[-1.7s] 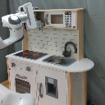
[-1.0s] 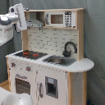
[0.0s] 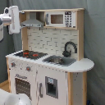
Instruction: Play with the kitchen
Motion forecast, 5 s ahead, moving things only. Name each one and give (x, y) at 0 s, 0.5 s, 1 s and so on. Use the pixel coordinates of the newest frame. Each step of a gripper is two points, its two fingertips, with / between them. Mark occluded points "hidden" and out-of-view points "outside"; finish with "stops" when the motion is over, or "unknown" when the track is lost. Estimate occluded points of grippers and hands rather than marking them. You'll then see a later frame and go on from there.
gripper: (25, 14)/(26, 25) (25, 18)/(25, 28) (25, 22)/(25, 32) (19, 27)/(20, 36) (13, 32)/(15, 40) (6, 36)/(9, 44) (2, 41)/(6, 47) (1, 46)/(6, 51) (1, 50)/(7, 55) (2, 55)/(9, 59) (4, 59)/(10, 63)

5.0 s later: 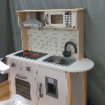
gripper: (4, 59)/(10, 63) (6, 62)/(13, 67) (9, 66)/(16, 70) (14, 67)/(20, 73) (19, 67)/(24, 74) (21, 66)/(26, 74) (22, 66)/(28, 73) (23, 66)/(28, 74) (23, 67)/(28, 75) (23, 68)/(28, 76) (26, 65)/(30, 74)

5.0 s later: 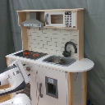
gripper: (26, 65)/(30, 74) (26, 65)/(30, 73) (28, 69)/(28, 69) (28, 68)/(28, 68) (28, 69)/(28, 69) (28, 69)/(28, 69) (28, 69)/(28, 69) (29, 69)/(29, 69) (29, 69)/(29, 69) (27, 69)/(30, 69) (23, 70)/(30, 71)

